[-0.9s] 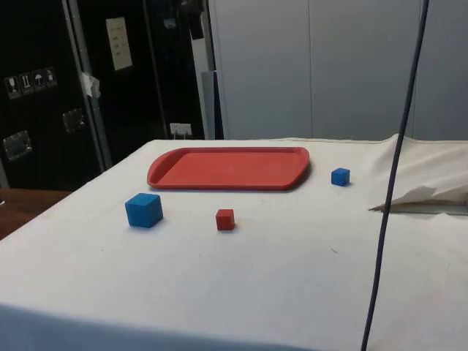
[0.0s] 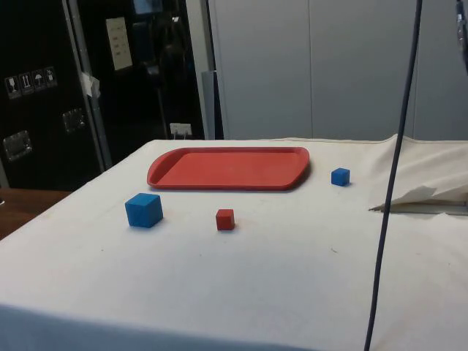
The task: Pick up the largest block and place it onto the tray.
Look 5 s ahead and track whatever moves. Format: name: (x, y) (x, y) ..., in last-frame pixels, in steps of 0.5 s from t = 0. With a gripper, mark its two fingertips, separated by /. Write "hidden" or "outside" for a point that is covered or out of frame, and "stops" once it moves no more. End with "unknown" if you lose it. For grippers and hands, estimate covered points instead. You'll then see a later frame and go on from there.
large blue block: (144, 210) (144, 210) (144, 210) (144, 210) (144, 210) (144, 210) (144, 210) (144, 209) (145, 207) (140, 185) (144, 164)
black robot gripper: (156, 84)/(180, 72) (150, 104)/(174, 90) (151, 129)/(173, 112) (141, 151)/(165, 134) (126, 167)/(150, 149) (125, 185)/(149, 165) (128, 202)/(152, 181) (132, 217)/(154, 195) (135, 218)/(153, 200) (130, 197)/(148, 181) (134, 175)/(152, 159)

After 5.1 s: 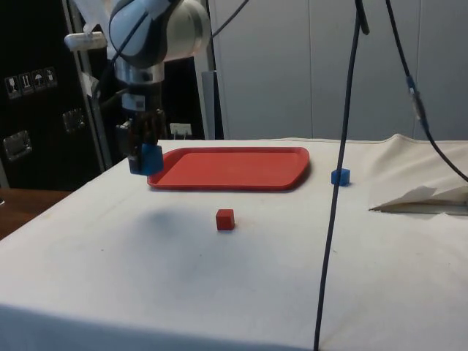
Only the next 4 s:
large blue block: (146, 159) (158, 143) (173, 135) (193, 136) (213, 136) (220, 144) (226, 152) (232, 158) (232, 160)
black robot gripper: (135, 170)/(153, 155) (148, 153)/(165, 139) (163, 145)/(179, 132) (184, 145)/(199, 132) (205, 145)/(219, 132) (212, 152)/(225, 140) (218, 160)/(232, 148) (223, 166)/(237, 153) (221, 164)/(238, 149)

